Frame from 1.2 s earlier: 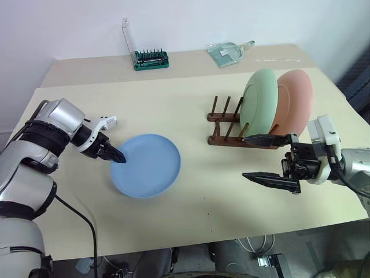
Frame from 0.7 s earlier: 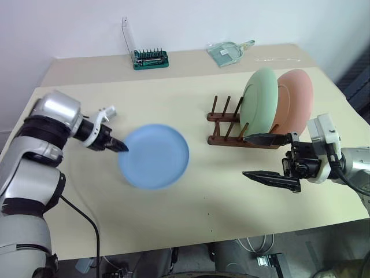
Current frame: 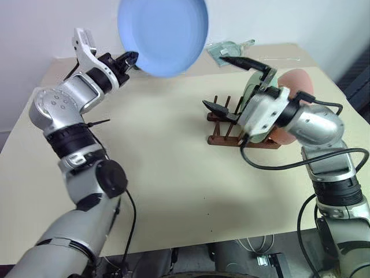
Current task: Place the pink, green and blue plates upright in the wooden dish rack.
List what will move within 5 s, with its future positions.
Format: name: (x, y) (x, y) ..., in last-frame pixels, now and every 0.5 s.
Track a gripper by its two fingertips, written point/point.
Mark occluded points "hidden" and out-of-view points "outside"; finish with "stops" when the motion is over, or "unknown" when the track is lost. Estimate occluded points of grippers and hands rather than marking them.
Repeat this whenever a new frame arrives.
blue plate: (163, 29) (185, 19) (205, 21) (217, 24) (242, 8) hidden hidden (240, 64) (231, 73) (229, 87) (224, 98)
left gripper: (138, 53)/(137, 57) (156, 47)/(154, 51) (170, 48)/(169, 52) (176, 41)/(174, 45) (144, 10)/(136, 11) (155, 53)/(138, 40) (162, 90)/(149, 67) (162, 107)/(154, 79) (164, 106)/(155, 79) stops
right gripper: (219, 57)/(202, 101) (209, 63)/(202, 96) (206, 63)/(205, 82) (207, 69)/(211, 74) (219, 28)/(222, 34) outside outside (247, 43)/(249, 46) (237, 56)/(240, 58) (232, 74)/(235, 75) (230, 70)/(237, 72)

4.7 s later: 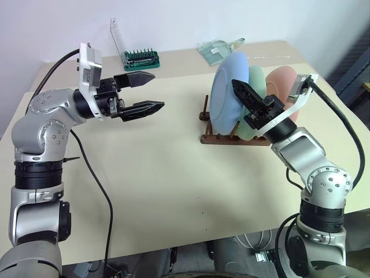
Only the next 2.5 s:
blue plate: (229, 93) (221, 101) stops
left gripper: (165, 103)/(156, 76) (165, 104)/(156, 78) (166, 108)/(158, 81) (166, 112)/(159, 84) (162, 141)/(157, 115) (161, 164)/(157, 137)
right gripper: (232, 80)/(235, 81) (229, 63)/(239, 66) (301, 20)/(315, 19) (333, 45)/(341, 43) (268, 130)/(268, 116) (271, 170)/(272, 134)

